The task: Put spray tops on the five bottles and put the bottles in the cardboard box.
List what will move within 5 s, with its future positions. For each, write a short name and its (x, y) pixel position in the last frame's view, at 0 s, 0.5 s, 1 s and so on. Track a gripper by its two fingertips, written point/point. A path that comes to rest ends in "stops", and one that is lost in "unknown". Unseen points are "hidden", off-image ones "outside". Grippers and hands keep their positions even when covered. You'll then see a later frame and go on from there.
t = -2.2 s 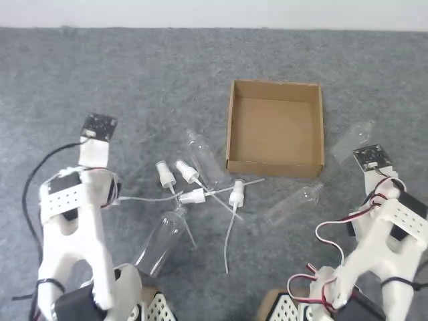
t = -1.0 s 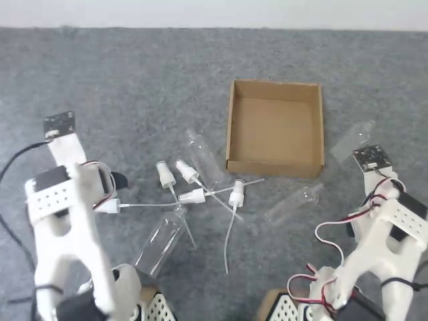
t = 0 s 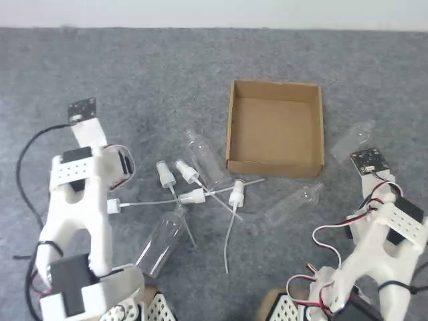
white spray top with tube: (127, 205) (134, 215) (139, 224) (140, 225) (137, 220) (118, 197) (102, 180) (98, 183) (99, 183) (92, 189) (85, 192)
left gripper: (107, 182)/(128, 173) (101, 195)/(123, 188) (96, 204)/(119, 200) (92, 200)/(119, 212) (99, 220)/(122, 235) (91, 199)/(109, 210) (79, 184)/(92, 191) (51, 192)/(63, 197) (64, 206)/(74, 210) (90, 216)/(100, 221) (82, 183)/(92, 186)

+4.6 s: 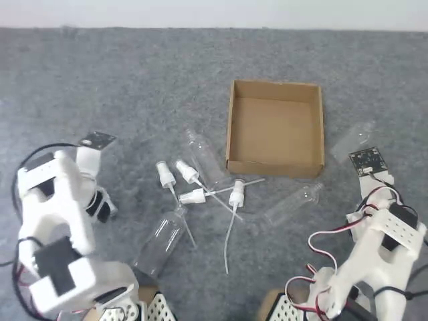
white spray top with tube: (90, 191) (84, 192) (79, 203) (78, 221) (79, 225) hidden hidden hidden hidden hidden hidden
left gripper: (96, 217)/(105, 223) (79, 174)/(89, 177) (63, 197)/(72, 199) (49, 215)/(60, 219) (70, 205)/(87, 214) (88, 200)/(106, 211) (92, 206)/(107, 216) (93, 208)/(104, 216) (80, 193)/(91, 198) (99, 171)/(111, 173) (115, 174)/(128, 176)
right gripper: (354, 239)/(381, 229) (354, 239)/(381, 229) (354, 239)/(381, 229) (354, 239)/(381, 229) (354, 239)/(381, 229) (354, 239)/(381, 229) (354, 239)/(381, 229) (354, 239)/(381, 229) (354, 239)/(381, 229) (363, 236)/(389, 226) (366, 237)/(393, 227)

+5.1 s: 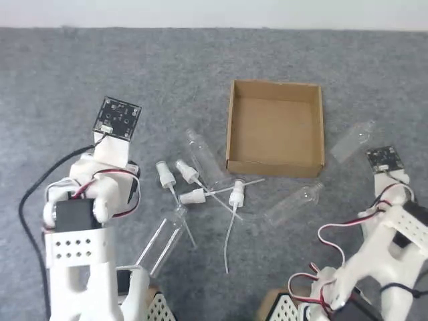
white spray top with tube: hidden hidden hidden (97, 140) (107, 128) (128, 110) (142, 110) (148, 112) (148, 114) (154, 125) (182, 147)
clear plastic bottle: hidden hidden hidden hidden hidden (187, 187) (188, 188) (190, 189) (191, 190) (191, 190) (195, 181)
left gripper: (118, 175)/(131, 178) (118, 176)/(131, 179) (105, 153)/(120, 153) (93, 129)/(110, 128) (94, 106)/(114, 103) (109, 83)/(131, 78) (121, 82)/(144, 77) (128, 86)/(150, 80) (128, 89)/(150, 83) (136, 100)/(158, 94) (169, 125)/(191, 126)
right gripper: (366, 237)/(393, 227) (368, 227)/(395, 219) (322, 190)/(349, 181) (275, 153)/(304, 142) (222, 160)/(248, 141) (177, 187)/(199, 161) (170, 192)/(190, 166) (172, 193)/(192, 167) (173, 194)/(192, 168) (173, 194)/(192, 168) (179, 182)/(199, 154)

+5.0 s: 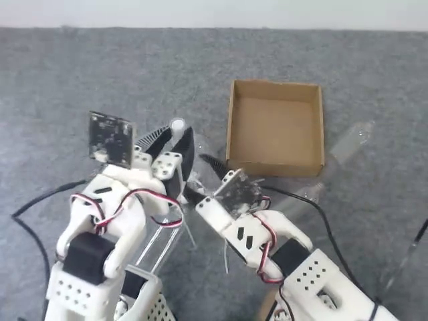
white spray top with tube: (182, 147) (187, 147) (191, 148) (193, 151) (202, 139) (214, 122) (207, 121) (218, 103) (251, 68) (260, 67) (261, 69)
clear plastic bottle: (195, 181) (195, 176) (195, 173) (197, 174) (205, 163) (215, 148) (207, 148) (215, 131) (242, 95) (250, 90) (253, 92)
left gripper: (169, 125)/(191, 126) (159, 115)/(186, 117) (152, 109)/(183, 112) (155, 115)/(185, 119) (153, 127)/(183, 132) (158, 145)/(189, 156) (174, 152)/(205, 175) (183, 156)/(214, 181) (181, 155)/(204, 166) (176, 154)/(179, 154) (174, 152)/(177, 153)
right gripper: (179, 182)/(199, 154) (177, 174)/(200, 150) (176, 168)/(201, 146) (177, 169)/(202, 148) (187, 156)/(213, 136) (197, 138)/(227, 122) (189, 140)/(220, 125) (198, 119)/(230, 109) (230, 77)/(261, 71) (241, 73)/(269, 71) (243, 75)/(270, 73)

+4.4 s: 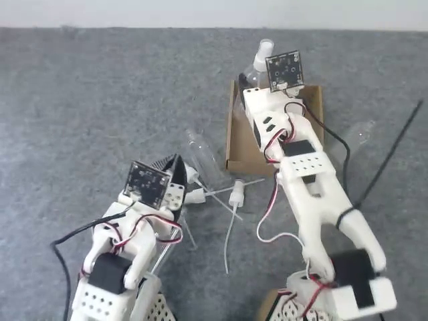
white spray top with tube: (259, 66) (261, 68) (262, 70) (263, 72) hidden hidden hidden hidden hidden hidden (263, 86)
clear plastic bottle: (249, 90) (253, 91) (256, 93) (259, 94) hidden hidden hidden hidden hidden hidden (260, 106)
left gripper: (176, 154)/(179, 154) (174, 152)/(178, 153) (172, 151)/(176, 152) (171, 150)/(175, 151) (171, 150)/(175, 151) (171, 150)/(175, 151) (171, 150)/(175, 151) (171, 150)/(175, 151) (171, 150)/(175, 151) (152, 147)/(157, 148) (134, 144)/(139, 146)
right gripper: (241, 73)/(269, 70) (242, 75)/(270, 72) (244, 77)/(271, 75) (245, 79)/(272, 77) (243, 79)/(275, 75) (240, 80)/(278, 74) (241, 72)/(282, 65) (244, 58)/(285, 53) (247, 43)/(289, 40) (282, 110)/(308, 107) (317, 177)/(328, 174)

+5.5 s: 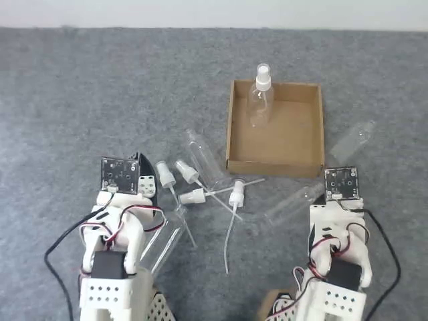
right gripper: (322, 193)/(330, 189) (322, 193)/(330, 189) (322, 193)/(330, 189) (322, 193)/(330, 189) (322, 193)/(330, 189) (322, 193)/(330, 189) (322, 193)/(330, 189) (322, 193)/(330, 189) (321, 189)/(330, 186) (320, 185)/(329, 182) (335, 166)/(346, 164)

